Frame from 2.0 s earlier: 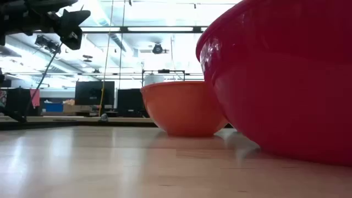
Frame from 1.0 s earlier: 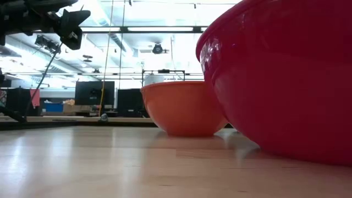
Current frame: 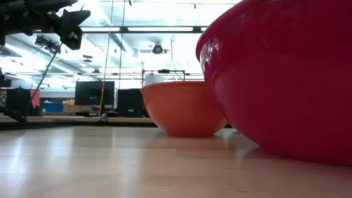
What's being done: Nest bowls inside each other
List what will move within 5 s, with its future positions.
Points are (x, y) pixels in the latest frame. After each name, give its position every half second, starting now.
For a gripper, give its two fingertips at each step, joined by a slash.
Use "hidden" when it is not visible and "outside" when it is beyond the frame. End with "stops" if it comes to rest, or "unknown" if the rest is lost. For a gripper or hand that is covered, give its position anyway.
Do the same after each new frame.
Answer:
large red bowl: (289, 78) (289, 78) (289, 78) (289, 78) (289, 78) (289, 78) (289, 78) (297, 77) stops
orange bowl: (190, 107) (190, 107) (190, 107) (190, 107) (190, 107) (190, 107) (193, 106) (189, 94) (237, 1) hidden hidden
robot's left gripper: (89, 13)/(78, 0) (88, 2)/outside (96, 15)/(88, 0) (117, 37)/(115, 26) (128, 50)/(128, 41) (129, 52)/(130, 42) (127, 55)/(127, 45) (128, 52)/(127, 44) stops
robot's right gripper: (270, 46)/(273, 53) (270, 46)/(273, 53) (271, 31)/(271, 43) (246, 29)/(248, 36) (226, 64)/(228, 67) (214, 89)/(216, 90) (209, 105)/(210, 105) (198, 78)/(198, 78) (222, 8)/(222, 9) (269, 59)/(268, 59) (286, 66)/(274, 76)

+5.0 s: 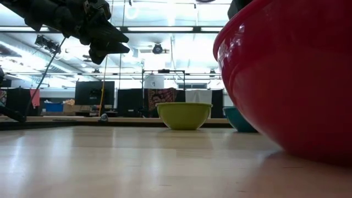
large red bowl: (299, 78) (298, 77) (298, 77) (298, 77) (300, 76) (312, 70) (323, 64) (336, 53) (339, 50) (331, 59) (309, 77)
lime green bowl: (184, 115) (184, 115) (184, 115) (185, 115) (195, 108) (229, 75) (264, 42) (298, 12) hidden hidden hidden
robot's left gripper: (129, 50)/(128, 42) (129, 50)/(129, 41) (129, 50)/(129, 41) (129, 51)/(128, 42) (129, 51)/(128, 42) (132, 40)/(132, 31) stops
robot's right gripper: (286, 66)/(274, 76) (258, 57)/(253, 63) (214, 89)/(215, 90) (205, 105)/(210, 105) (198, 105)/(198, 105) (183, 67)/(184, 68) (224, 34)/(223, 34) (255, 5)/(254, 6) outside (349, 73)/(345, 75) (278, 75)/(265, 77)

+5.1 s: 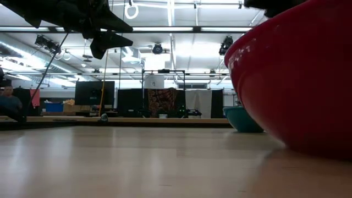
teal bowl: (251, 118) (251, 118) (251, 118) (251, 118) (251, 118) (251, 118) (252, 118) (253, 118) (247, 104) (246, 51) hidden
robot's left gripper: (132, 43)/(133, 31) (132, 43)/(132, 31) (132, 44)/(132, 32) (132, 44)/(132, 32) (132, 45)/(131, 33) (131, 46)/(131, 34) (128, 52)/(128, 41) stops
robot's right gripper: (277, 66)/(262, 70) (276, 65)/(265, 66) (282, 77)/(270, 79) (274, 69)/(262, 71) (285, 85)/(273, 85) (257, 83)/(253, 82) (258, 101)/(262, 100) (264, 122)/(268, 121) (252, 107)/(253, 107) (239, 54)/(239, 55) (278, 61)/(278, 62)

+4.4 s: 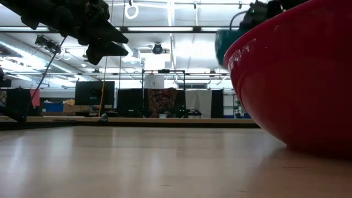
robot's right gripper: (237, 65)/(237, 65) (271, 52)/(270, 53) (292, 93)/(291, 94) (294, 69)/(283, 74) (286, 72)/(282, 74) (295, 99)/(295, 99) (291, 108)/(293, 108) (306, 115)/(302, 113) (311, 123)/(310, 123) (273, 94)/(273, 94) (239, 29)/(239, 29)

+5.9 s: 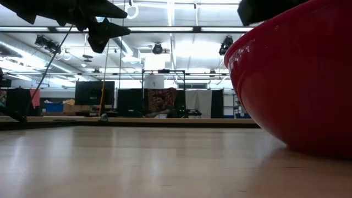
robot's left gripper: (130, 32)/(127, 17) (130, 32)/(127, 17) (130, 31)/(127, 16) (129, 24)/(125, 9) (122, 12)/outside (110, 26)/(103, 15) (104, 44)/(97, 33) (103, 45)/(96, 33) (103, 53)/(95, 43) (103, 53)/(95, 44) (102, 43)/(95, 33)
robot's right gripper: (304, 69)/(299, 71) (333, 77)/(311, 86) (307, 59)/(290, 66) (276, 54)/(268, 59) (249, 1)/(243, 12) (265, 4)/(261, 13) (272, 14)/(265, 23) (267, 23)/(262, 33) (266, 59)/(262, 66) stops

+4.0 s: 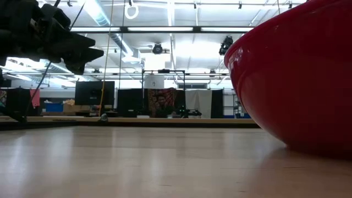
robot's left gripper: (103, 53)/(95, 43) (103, 53)/(95, 44) (102, 43)/(95, 33) (99, 39)/(93, 30) stops
robot's right gripper: (266, 59)/(262, 66) (266, 59)/(262, 66) (266, 59)/(262, 66) (267, 59)/(262, 66) (267, 59)/(262, 66) (267, 59)/(262, 66) (262, 58)/(260, 64) (265, 42)/(262, 49) (274, 39)/(270, 46) stops

